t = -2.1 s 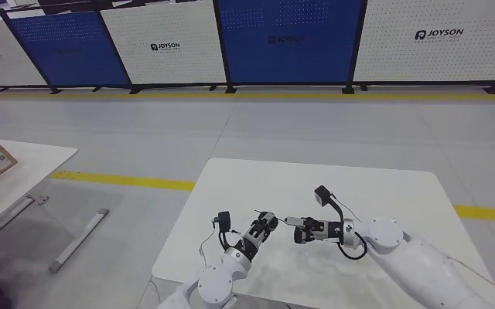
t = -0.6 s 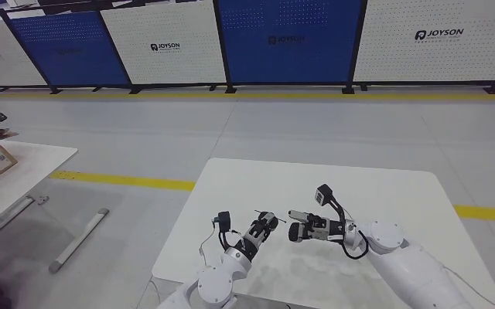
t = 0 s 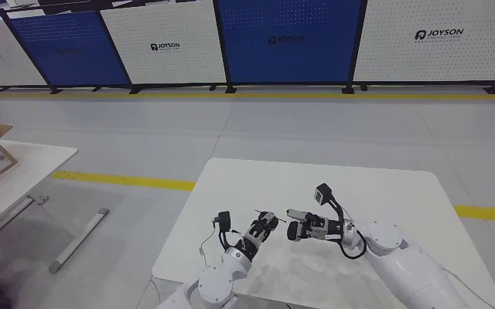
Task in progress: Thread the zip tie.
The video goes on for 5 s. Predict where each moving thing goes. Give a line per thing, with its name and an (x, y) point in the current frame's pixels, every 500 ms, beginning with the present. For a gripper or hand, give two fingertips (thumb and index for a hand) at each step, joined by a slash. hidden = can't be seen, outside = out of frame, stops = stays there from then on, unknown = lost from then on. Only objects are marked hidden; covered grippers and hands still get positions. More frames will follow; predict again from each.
robot's left gripper: (273, 211)/(273, 211) (273, 210)/(273, 210) (274, 211)/(274, 210) (276, 214)/(276, 213) (274, 215)/(275, 210) (270, 228)/(275, 204) (265, 221)/(269, 198) (269, 221)/(272, 200) (271, 223)/(274, 203) (275, 212)/(275, 211) (273, 217)/(275, 205)
robot's right gripper: (288, 211)/(286, 232) (286, 215)/(284, 230) (284, 220)/(283, 225) stops

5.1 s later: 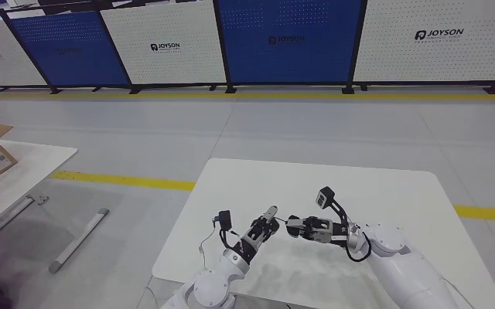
robot's left gripper: (273, 218)/(275, 205) (275, 218)/(278, 209) (275, 216)/(276, 209) (277, 219)/(278, 210) (276, 215)/(277, 209) (276, 214)/(276, 207) (276, 211)/(276, 210) (277, 214)/(277, 211) (277, 212)/(277, 212) (277, 214)/(277, 213) (277, 219)/(278, 219)
robot's right gripper: (285, 223)/(285, 224) (285, 223)/(285, 224) (285, 223)/(285, 224) (285, 223)/(285, 224) (285, 223)/(285, 224) (285, 223)/(285, 224) (285, 223)/(285, 224) (285, 223)/(285, 224) (285, 223)/(285, 224) (293, 214)/(289, 227) (314, 208)/(301, 230)

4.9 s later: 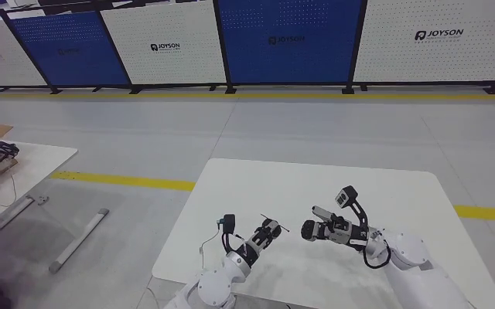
black zip tie: (275, 222) (274, 220) (273, 218) (268, 207) (258, 190) (252, 184) (255, 191) (259, 199) (261, 206) (263, 214) (264, 216)
robot's left gripper: (277, 219)/(278, 219) (275, 217)/(276, 217) (275, 214)/(275, 213) (270, 195)/(270, 195) (256, 181)/(256, 181) (253, 179)/(253, 179) (251, 180)/(251, 180) (262, 203)/(261, 203) (263, 211)/(263, 211) (266, 218)/(266, 218) (262, 201)/(262, 201)
robot's right gripper: (314, 208)/(301, 230) (316, 214)/(303, 233) (338, 221)/(320, 240) stops

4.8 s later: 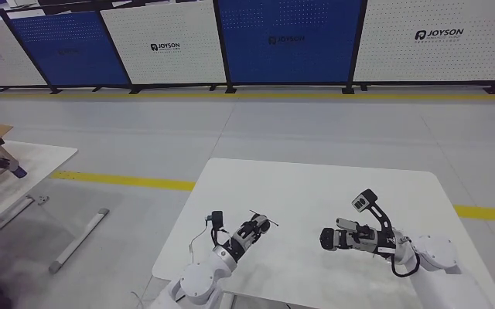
black zip tie: (264, 218) (265, 213) (266, 208) (268, 206) (271, 208) (274, 211) (277, 217) (281, 226) (283, 233) (283, 225) (286, 225)
robot's left gripper: (266, 214)/(266, 214) (251, 186)/(250, 186) (265, 197)/(265, 197) (260, 192)/(260, 192) (262, 194)/(262, 193) (276, 208)/(276, 208) (279, 214)/(279, 214) (280, 220)/(280, 219) (286, 230)/(287, 229) (286, 222)/(286, 222) (289, 223)/(289, 223)

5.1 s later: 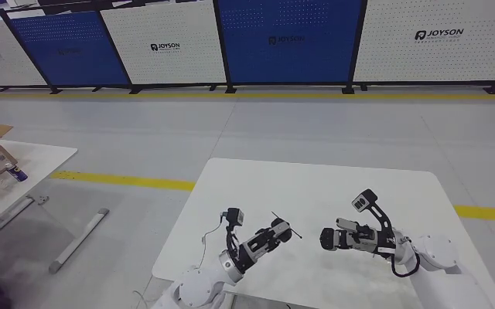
black zip tie: (287, 225) (277, 213) (285, 225) stops
robot's left gripper: (289, 221)/(289, 221) (279, 210)/(278, 209) (288, 221)/(288, 221) stops
robot's right gripper: (338, 221)/(320, 240) (338, 221)/(320, 240) (338, 221)/(320, 240) (337, 221)/(319, 239) (333, 229)/(339, 240) (333, 228)/(338, 239) (332, 227)/(350, 231) (331, 225)/(353, 229) (342, 215)/(373, 223) (348, 221)/(385, 231) (353, 220)/(392, 234)

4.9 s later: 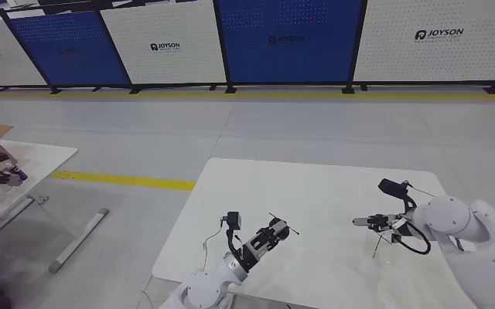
black zip tie: (379, 242) (379, 242) (379, 242) (379, 242) (379, 242) (379, 242) (379, 242) (380, 242) (383, 239) (386, 235) (388, 231)
robot's right gripper: (353, 222)/(392, 236) (357, 222)/(398, 237) (356, 222)/(397, 236) (361, 228)/(397, 238) (371, 234)/(387, 239) (369, 239)/(384, 243) (371, 241)/(383, 244) (376, 242)/(377, 243) (378, 239)/(379, 240) (384, 233)/(385, 233) (384, 218)/(385, 219)

